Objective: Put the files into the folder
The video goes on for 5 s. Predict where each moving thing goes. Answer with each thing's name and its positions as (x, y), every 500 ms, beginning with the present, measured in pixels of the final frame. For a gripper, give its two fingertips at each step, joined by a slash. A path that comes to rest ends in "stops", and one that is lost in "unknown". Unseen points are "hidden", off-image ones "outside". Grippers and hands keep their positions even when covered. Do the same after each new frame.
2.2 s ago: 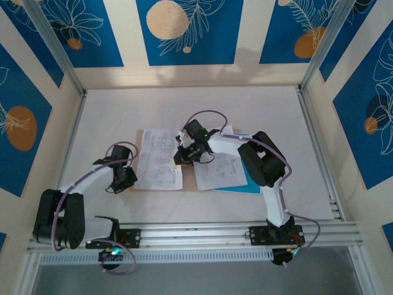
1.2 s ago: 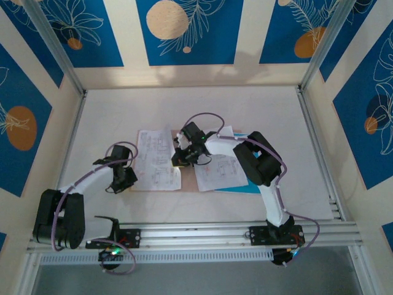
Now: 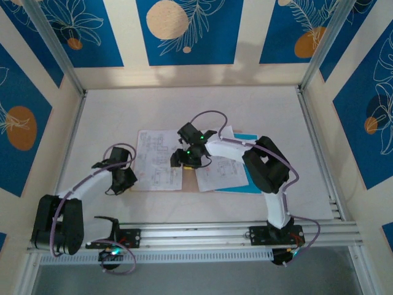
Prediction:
white sheet with technical drawings: (158, 160) (166, 160) stops
white sheet with red stamp: (219, 158) (223, 155) (225, 154) (232, 154) stops
open tan folder with metal clip: (193, 160) (200, 159) stops
blue sheet with white border: (236, 162) (243, 158) (246, 156) stops
robot's left gripper: (129, 185)/(129, 185) (138, 187)/(138, 187) (144, 175)/(144, 175) (158, 174)/(158, 174) (165, 176)/(165, 176) (174, 180)/(174, 180) (172, 182)/(172, 182) (172, 182)/(172, 182) (172, 182)/(172, 182) stops
robot's right gripper: (174, 166)/(185, 167) (192, 158)/(197, 160) (208, 153)/(213, 156) (218, 154)/(223, 157) (208, 154)/(210, 156) (203, 165)/(203, 165) stops

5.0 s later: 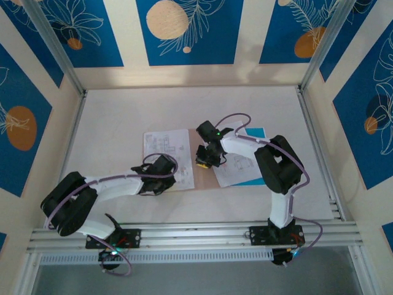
robot's right gripper: (201, 164)/(203, 165) (204, 164)/(204, 164) (203, 165)/(204, 165) (204, 165)/(205, 165) (205, 165)/(206, 166) (209, 162)/(209, 162) (202, 162)/(203, 162) (202, 163)/(202, 163) (204, 165)/(204, 165) stops

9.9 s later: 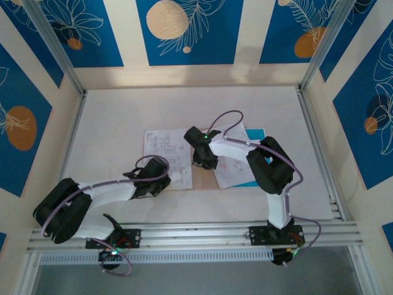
white sheet with technical drawings: (167, 160) (169, 160) (171, 160) (173, 160) stops
robot's left gripper: (166, 182)/(166, 182) (166, 182)/(166, 182) (166, 181)/(166, 181) (174, 183)/(174, 183) (178, 183)/(178, 183) stops
robot's right gripper: (204, 165)/(206, 166) (207, 158)/(210, 159) (203, 163)/(205, 163) (207, 158)/(209, 159) (209, 160)/(211, 162) (208, 162)/(209, 163) (210, 164)/(211, 165) (210, 159)/(211, 160) stops

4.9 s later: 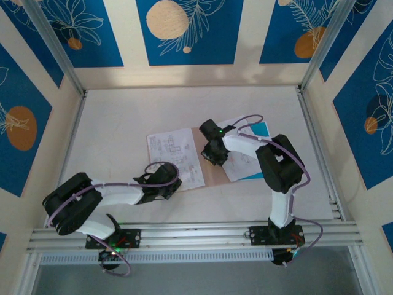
robot's right gripper: (211, 161)/(213, 162) (211, 161)/(213, 162) (211, 161)/(214, 162) (211, 161)/(214, 161) (211, 160)/(214, 160) (202, 150)/(204, 150) (207, 156)/(208, 156) (207, 158)/(210, 159) (208, 160)/(211, 160) (208, 162)/(212, 163) (208, 163)/(213, 165)

